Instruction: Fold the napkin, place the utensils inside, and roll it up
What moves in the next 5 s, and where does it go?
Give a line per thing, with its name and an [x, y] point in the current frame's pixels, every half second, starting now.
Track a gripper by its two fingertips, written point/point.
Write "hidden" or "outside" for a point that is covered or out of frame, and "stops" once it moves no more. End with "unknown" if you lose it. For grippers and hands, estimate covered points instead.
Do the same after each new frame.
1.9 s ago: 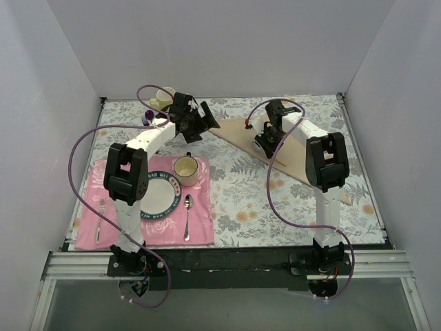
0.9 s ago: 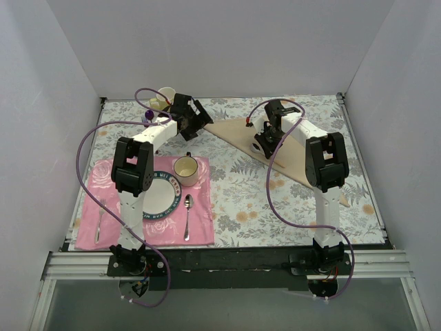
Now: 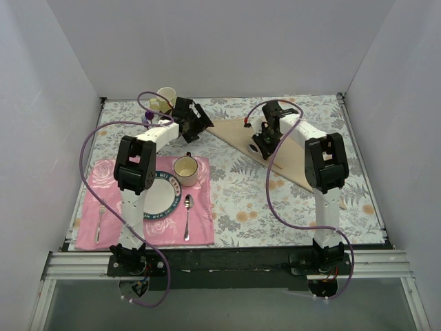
robot's left gripper: [198, 137]/[212, 125] [199, 138]/[213, 126] [200, 137]/[213, 126] [200, 134]/[211, 125] [201, 129]/[210, 122] [210, 125]/[212, 124] [242, 124]/[243, 124] [257, 135]/[258, 135] [270, 152]/[272, 152] [273, 154]/[274, 154] [277, 161]/[278, 161]
robot's right gripper: [264, 159]/[265, 157] [264, 158]/[264, 158] [262, 159]/[264, 157] [261, 146]/[266, 142] [282, 127]/[289, 125] [300, 142]/[300, 142] [299, 151]/[299, 151] [303, 159]/[303, 159] [310, 162]/[310, 162] stops

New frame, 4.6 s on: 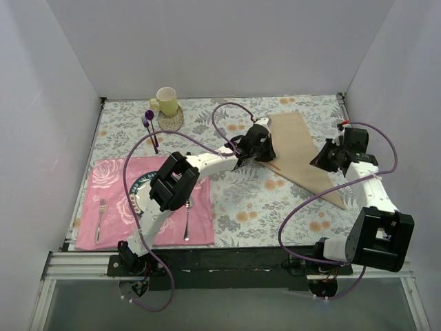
beige cloth napkin: [290, 151] [290, 151] [290, 151] [290, 151] [290, 151] [290, 151] [290, 151] [288, 150] [284, 147] [280, 145] [279, 145]
robot's left gripper: [274, 155]/[276, 155] [276, 161]/[278, 161] [277, 162]/[288, 162] [284, 163]/[293, 163] [285, 170]/[291, 170] [288, 156]/[297, 156] [283, 153]/[292, 154] [270, 155]/[279, 155] [242, 140]/[250, 137] [236, 141]/[245, 138] [235, 141]/[243, 138]
robot's right gripper: [312, 162]/[312, 162] [313, 164]/[313, 164] [315, 168]/[315, 168] [326, 186]/[331, 192] [333, 195]/[341, 209] [338, 199]/[343, 209] [341, 204]/[341, 205] [334, 187]/[334, 187] [299, 143]/[299, 143] [272, 137]/[272, 137] [260, 142]/[260, 142]

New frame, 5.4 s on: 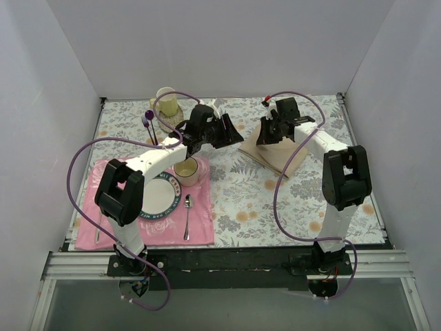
robot's left gripper: [235, 141]/[243, 138] [234, 141]/[243, 138] [234, 143]/[242, 140] [238, 146]/[246, 142] [250, 152]/[256, 149] [256, 144]/[261, 141] [249, 149]/[255, 147] [250, 146]/[256, 143] [249, 146]/[256, 143] [250, 148]/[257, 145] [250, 144]/[259, 141]
robot's right gripper: [257, 143]/[257, 143] [251, 143]/[251, 143] [248, 142]/[248, 142] [243, 137]/[253, 138] [294, 143]/[297, 145] [300, 141]/[301, 141] [303, 140]/[303, 141] [299, 130]/[300, 131] [306, 141]/[307, 141] [303, 133]/[304, 134] [303, 141]/[305, 142]

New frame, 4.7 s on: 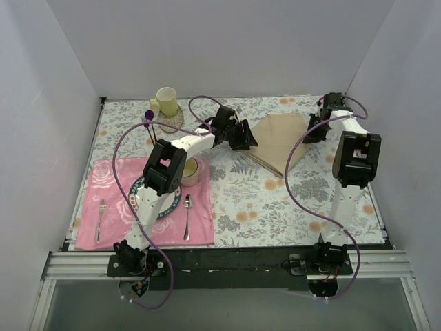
beige cloth napkin: [278, 143] [277, 143] [276, 143] [276, 143] [276, 143] [276, 143] [276, 143] [275, 144] [273, 147] [272, 149] [271, 153]
robot's left gripper: [250, 148]/[258, 145] [247, 141]/[258, 138] [230, 136]/[247, 130] [219, 143]/[233, 134] [216, 144]/[229, 134] [216, 143]/[229, 134] [216, 146]/[229, 136] [219, 157]/[232, 145] [230, 166]/[243, 150] [237, 163]/[246, 149] [238, 170]/[247, 156]
robot's right gripper: [304, 141]/[305, 142] [294, 137]/[303, 139] [263, 158]/[276, 152] [259, 165]/[270, 156] [262, 165]/[271, 157] [260, 166]/[268, 159] [262, 164]/[267, 160] [261, 163]/[263, 162] [255, 164]/[257, 163] [252, 164]/[254, 164] [249, 175]/[251, 175]

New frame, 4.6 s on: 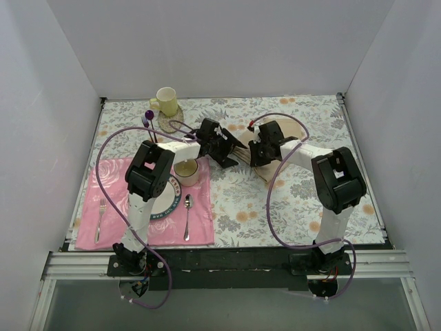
beige cloth napkin: [271, 150] [271, 154] [270, 159] [270, 159] [270, 159] [268, 158] stops
robot's left gripper: [237, 163]/[246, 149] [237, 171]/[246, 158] [239, 167]/[243, 162] [240, 165]/[241, 164] [240, 166]/[241, 165] [233, 163]/[243, 157] [226, 166]/[244, 155] [239, 170]/[247, 162] [242, 170]/[243, 169] stops
robot's right gripper: [252, 166]/[254, 165] [249, 176]/[251, 176] [248, 176]/[250, 176] [243, 184]/[252, 178] [248, 180]/[252, 178] [249, 177]/[249, 177] [249, 176]/[249, 176] [249, 176]/[249, 176] [246, 185]/[254, 180] [246, 186]/[254, 179] [244, 183]/[250, 176]

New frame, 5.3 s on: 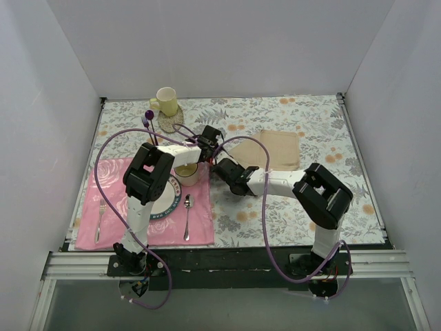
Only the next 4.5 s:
robot's left gripper: [240, 172]/[241, 171] [232, 162]/[243, 154] [222, 158]/[235, 150] [235, 170]/[246, 164] [244, 171]/[246, 169] [246, 166]/[248, 165] stops
robot's right gripper: [247, 178]/[248, 178] [249, 173]/[249, 173] [249, 173]/[249, 173] [253, 174]/[253, 174] [253, 173]/[253, 173] [254, 173]/[254, 173] [254, 173]/[254, 173] [250, 165]/[257, 162] [248, 170]/[251, 167] [247, 171]/[251, 167]

